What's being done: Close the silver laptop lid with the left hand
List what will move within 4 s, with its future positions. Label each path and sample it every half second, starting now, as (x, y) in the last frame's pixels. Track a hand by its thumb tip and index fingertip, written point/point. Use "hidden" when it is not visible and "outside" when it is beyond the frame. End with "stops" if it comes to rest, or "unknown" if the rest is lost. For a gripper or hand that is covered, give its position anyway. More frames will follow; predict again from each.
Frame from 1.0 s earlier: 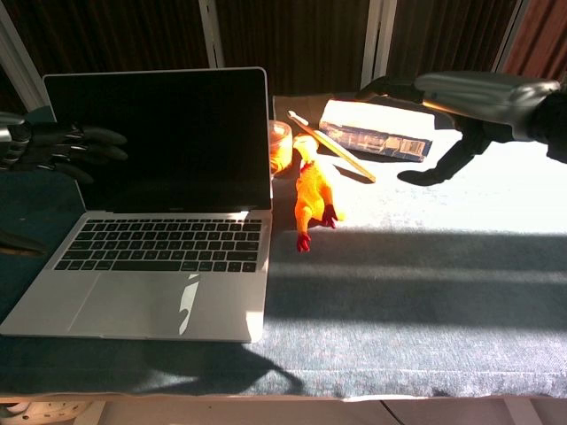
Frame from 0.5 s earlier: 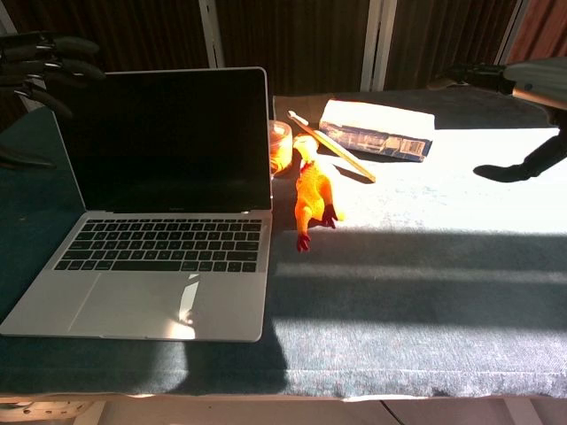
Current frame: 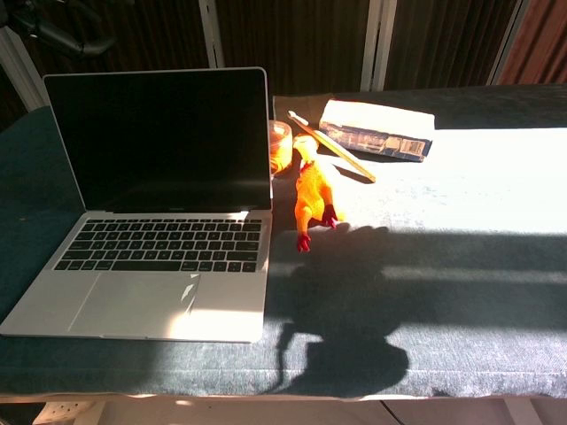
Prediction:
silver laptop: (159, 210) (158, 211) (155, 220) (151, 245) (147, 276) (146, 291) stops
left robot hand: (115, 40)/(133, 2) (146, 97)/(168, 61) (143, 117)/(166, 89) (114, 159)/(152, 140) (76, 226)/(126, 214) (54, 295)/(116, 277) (50, 336)/(119, 304) (48, 305)/(121, 243) outside

